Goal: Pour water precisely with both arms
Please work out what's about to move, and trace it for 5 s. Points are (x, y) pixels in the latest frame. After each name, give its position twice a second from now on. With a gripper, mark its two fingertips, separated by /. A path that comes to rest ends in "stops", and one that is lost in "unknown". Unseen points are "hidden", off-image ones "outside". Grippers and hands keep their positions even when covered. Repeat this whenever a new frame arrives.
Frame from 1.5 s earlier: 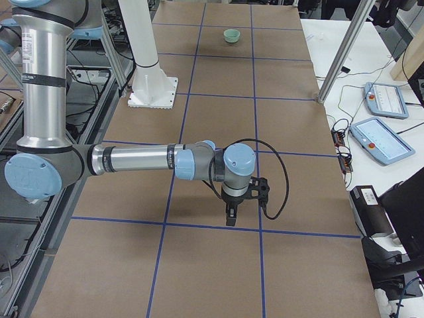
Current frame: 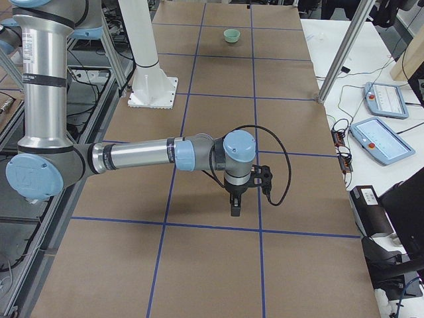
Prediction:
pale green bowl: (231, 36) (231, 36) (231, 36) (231, 35) (232, 33) (233, 31) (241, 29) (246, 40) (241, 66) (238, 83) (237, 90)
robot's left gripper: (250, 6)/(248, 12) (242, 24)/(242, 29) (236, 29)/(236, 34) (234, 30)/(233, 35) (231, 36)/(231, 37) (231, 35)/(230, 35) (240, 26)/(240, 26) (242, 40)/(243, 40) (235, 70)/(235, 70) (233, 85)/(233, 85) (233, 89)/(233, 89)

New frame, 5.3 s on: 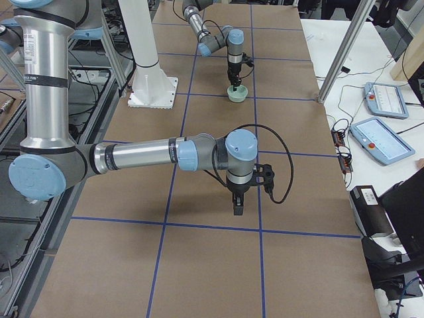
robot's left gripper: (233, 90)/(234, 91) (239, 74)/(246, 80) (246, 51)/(253, 57) (246, 45)/(252, 51) (244, 44)/(251, 50) (243, 41)/(247, 47) (239, 36)/(241, 43) stops
robot's right gripper: (236, 189)/(237, 212) (248, 178)/(251, 200) (245, 149)/(245, 171) (232, 133)/(230, 151) (214, 118)/(210, 132) (205, 120)/(199, 132) (196, 126)/(190, 138) (195, 134)/(189, 146) (198, 140)/(192, 152) (202, 146)/(196, 158) (206, 149)/(200, 161)

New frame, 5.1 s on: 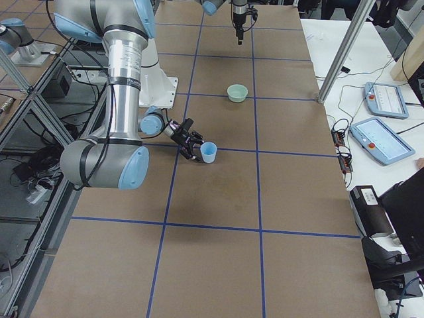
light blue cup: (208, 152) (208, 153) (208, 153) (208, 154) (210, 152) (218, 141) (224, 129) (227, 113) (230, 97) (231, 86) (229, 87)
robot's left gripper: (238, 38)/(239, 46) (238, 38)/(240, 46) (238, 39)/(240, 47) (238, 39)/(240, 47) (238, 39)/(240, 47) (238, 39)/(240, 47) (238, 39)/(240, 47) (239, 38)/(240, 46) (241, 36)/(242, 43) (245, 28)/(244, 36) (246, 23)/(245, 31)
robot's right gripper: (207, 149)/(200, 160) (209, 148)/(203, 160) (211, 150)/(204, 162) (212, 151)/(206, 162) (214, 152)/(208, 164) (222, 146)/(217, 155) (230, 132)/(228, 141) (236, 117)/(239, 123) (234, 91)/(240, 96) (226, 89)/(233, 95) (224, 88)/(232, 94)

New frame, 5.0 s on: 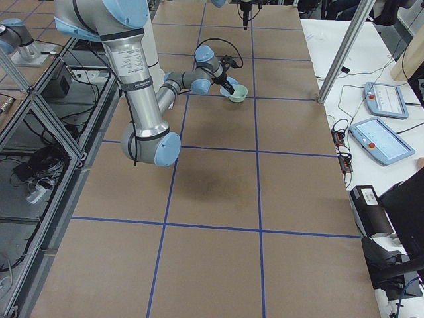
light blue cup: (229, 87) (228, 88) (228, 88) (228, 89) (228, 88) (228, 87) (227, 87) (227, 87) (230, 86) (234, 84) (248, 93)
robot's right gripper: (224, 87)/(232, 94) (225, 87)/(232, 94) (224, 89)/(231, 94) (224, 89)/(231, 95) (223, 88)/(231, 93) (223, 89)/(231, 94) (222, 90)/(231, 94) (222, 90)/(230, 95) (223, 87)/(232, 91) (230, 85)/(238, 90) (245, 83)/(252, 90)

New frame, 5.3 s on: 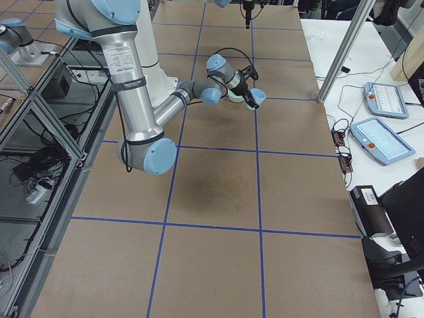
light blue cup: (256, 98) (255, 119) (253, 140) (245, 147) (238, 150) (237, 151) stops
robot's left gripper: (248, 22)/(247, 30) (248, 21)/(247, 29) (248, 21)/(247, 29) (248, 21)/(247, 29) (248, 21)/(247, 29) (248, 21)/(247, 29) (248, 21)/(247, 29) (248, 21)/(247, 29) (250, 21)/(250, 29) (244, 37)/(247, 43) (233, 61)/(236, 67)
robot's right gripper: (253, 99)/(257, 107) (262, 125)/(262, 135) (260, 144)/(255, 154) (247, 145)/(243, 155) (241, 152)/(237, 161) (240, 150)/(235, 162) (239, 146)/(234, 159) (232, 141)/(227, 155) (230, 130)/(227, 143) (244, 133)/(243, 146) (250, 160)/(254, 179)

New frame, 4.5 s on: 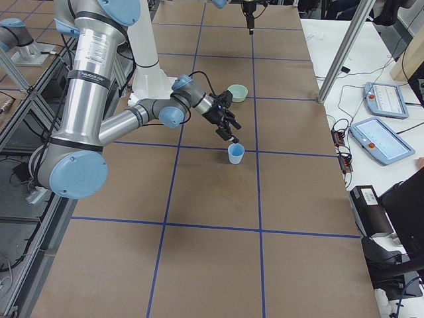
pale green bowl: (237, 93) (237, 93) (237, 93) (237, 93) (241, 86) (245, 80) (245, 70) (237, 54) (231, 42) stops
robot's left gripper: (245, 36)/(248, 41) (233, 59)/(236, 66) (233, 79)/(235, 86) (233, 85)/(235, 92) (234, 89)/(235, 91) (242, 82)/(242, 82) (242, 61)/(242, 61) (233, 43)/(233, 43) (231, 36)/(231, 36) (231, 38)/(231, 38) (234, 31)/(234, 32)
robot's right gripper: (243, 132)/(242, 145) (250, 159)/(254, 178) (247, 171)/(250, 191) (244, 173)/(247, 194) stops

